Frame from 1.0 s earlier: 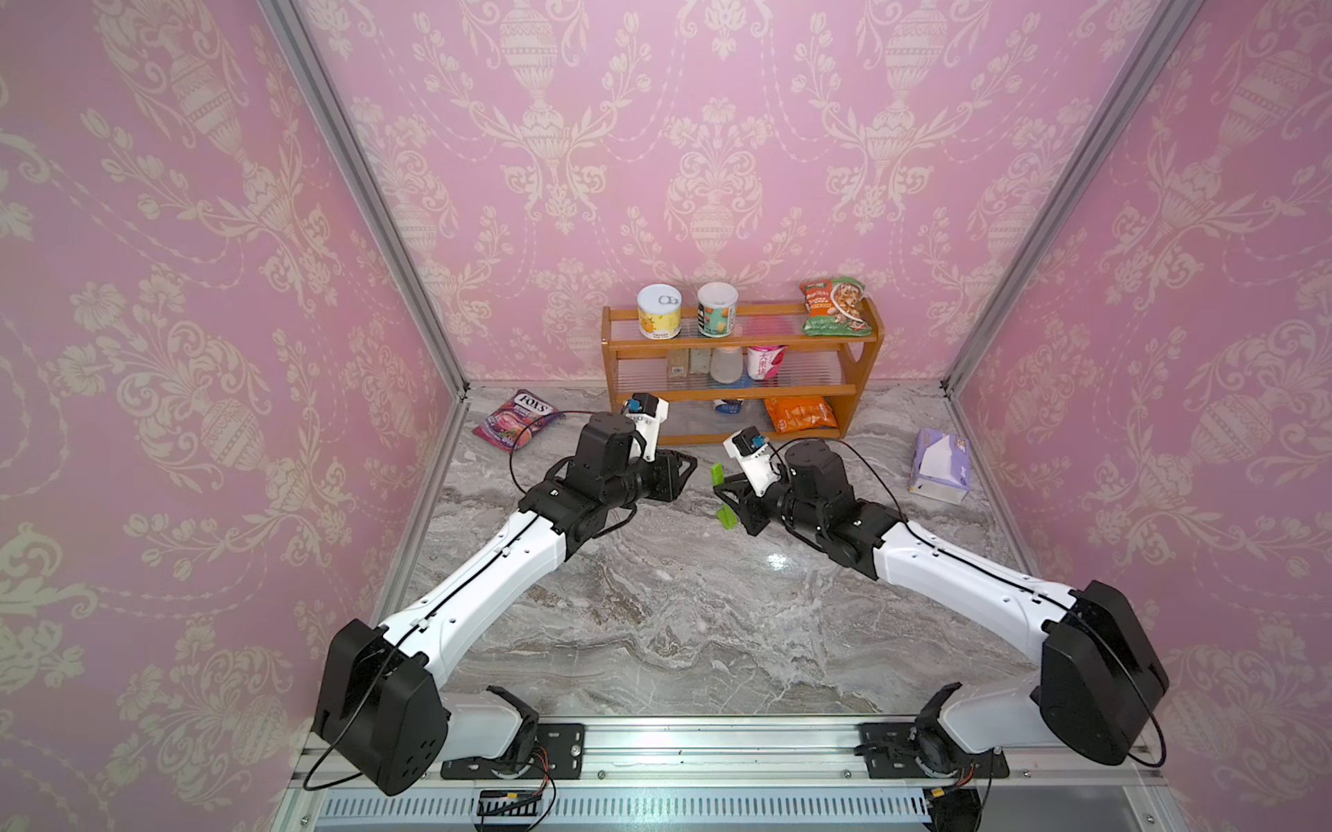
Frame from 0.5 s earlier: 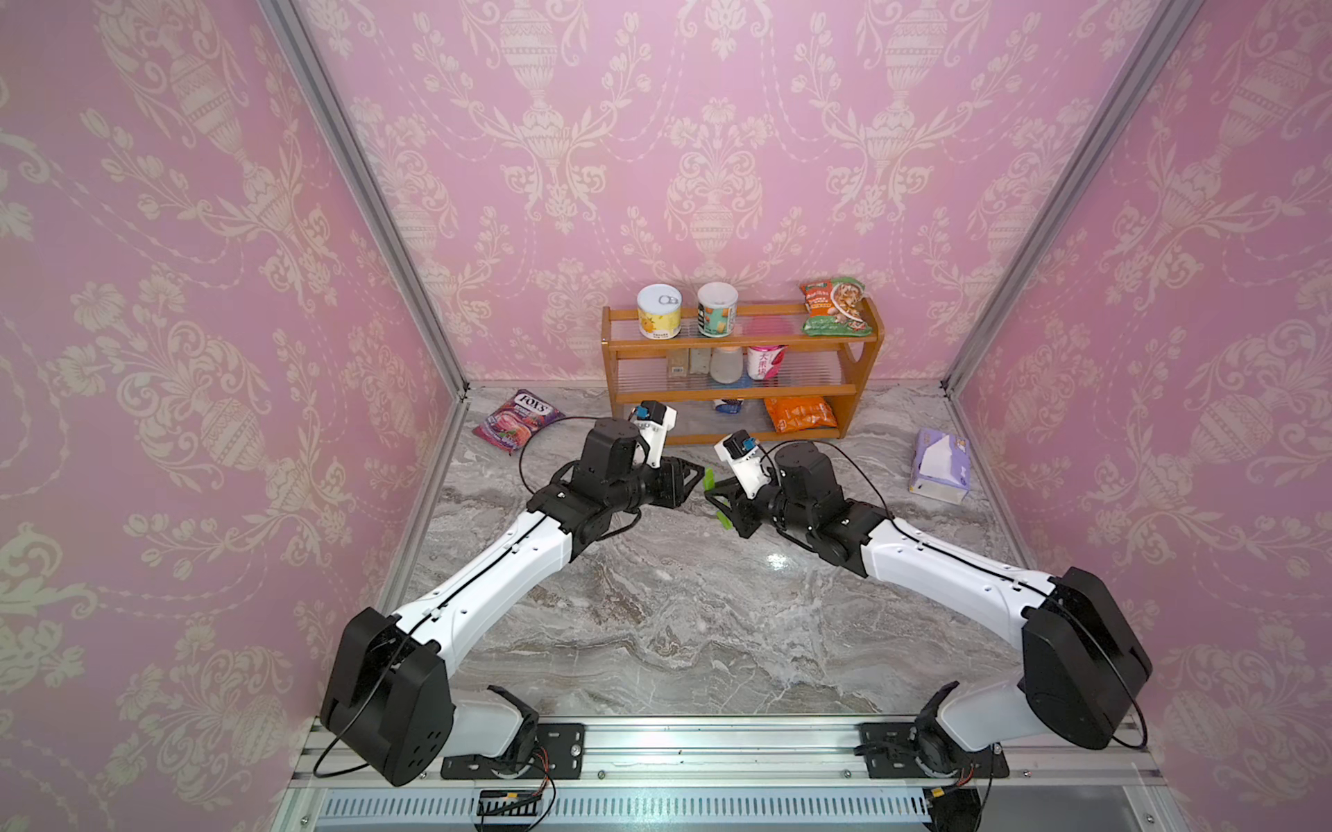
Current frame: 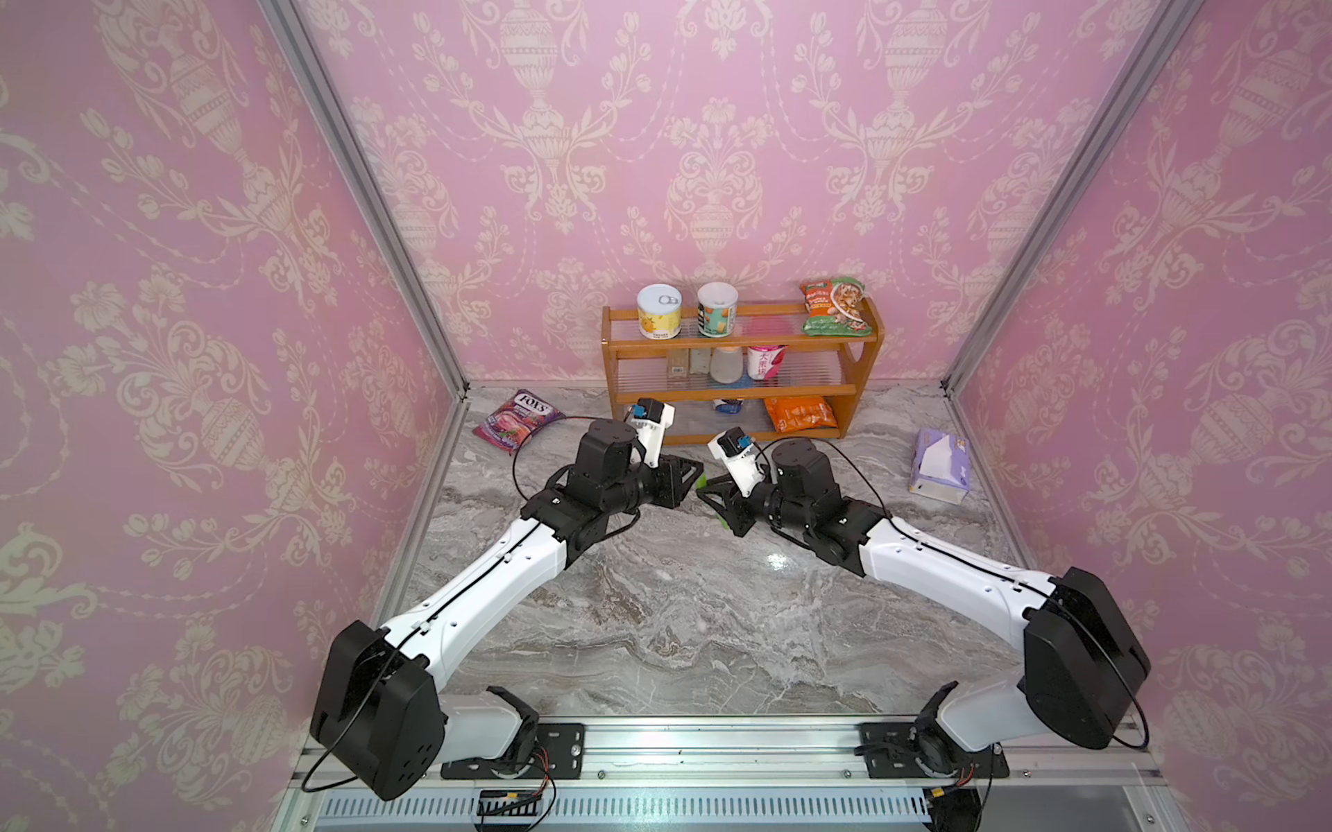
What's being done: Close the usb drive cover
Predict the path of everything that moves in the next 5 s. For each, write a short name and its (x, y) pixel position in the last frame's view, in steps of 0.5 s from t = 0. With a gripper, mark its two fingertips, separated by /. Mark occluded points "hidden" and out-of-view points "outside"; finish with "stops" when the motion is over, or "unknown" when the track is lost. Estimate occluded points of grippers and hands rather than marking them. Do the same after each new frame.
green usb drive: (703, 485) (702, 487) (700, 488) (704, 489) (709, 487) (714, 487) (723, 490) (728, 491) (730, 475) (780, 466) hidden
robot's left gripper: (690, 465)/(702, 467) (695, 468)/(700, 469) (697, 474)/(700, 475) (700, 476)/(704, 477) (707, 475)/(710, 476) (710, 475)/(713, 476) (717, 480)/(720, 481) (723, 481)/(726, 482) (675, 465)/(707, 474) (636, 443)/(686, 452) (642, 456)/(690, 464)
robot's right gripper: (698, 491)/(705, 485) (696, 492)/(702, 486) (696, 495)/(702, 489) (701, 494)/(708, 488) (707, 491)/(714, 484) (710, 489)/(718, 482) (716, 492)/(724, 486) (723, 493)/(731, 486) (723, 465)/(731, 459) (777, 480)/(785, 477) (793, 508)/(802, 506)

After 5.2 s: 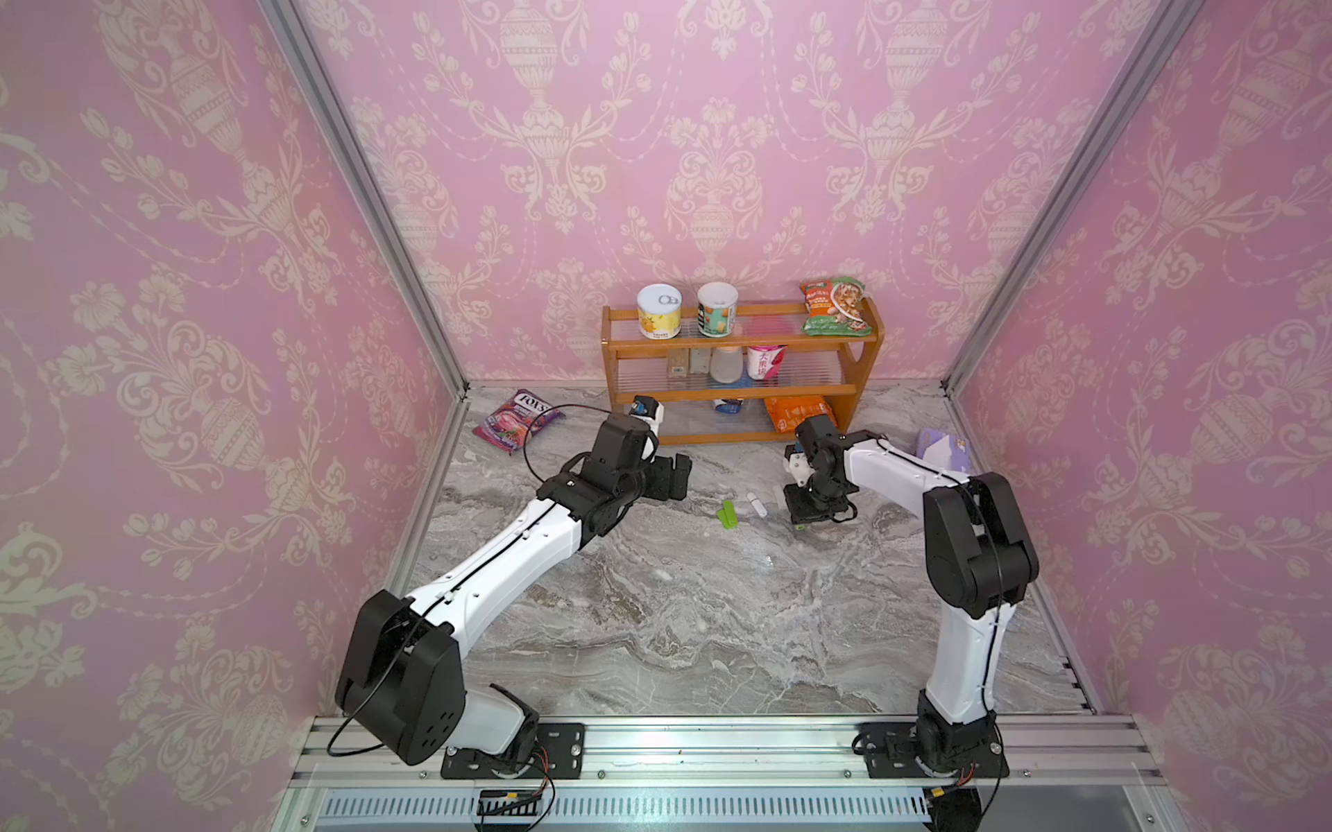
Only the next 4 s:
robot's left gripper: (640, 456)/(688, 464) (630, 454)/(679, 461) (619, 454)/(669, 460) (538, 470)/(590, 468) (490, 502)/(543, 488) (485, 513)/(537, 499) (501, 503)/(553, 495) (504, 489)/(555, 485) (507, 506)/(557, 502)
robot's right gripper: (795, 521)/(803, 519) (801, 505)/(809, 504) (791, 503)/(818, 500) (855, 454)/(907, 459) (868, 463)/(921, 471) (869, 462)/(923, 468) (863, 476)/(918, 478) (849, 508)/(901, 509) (854, 494)/(906, 497)

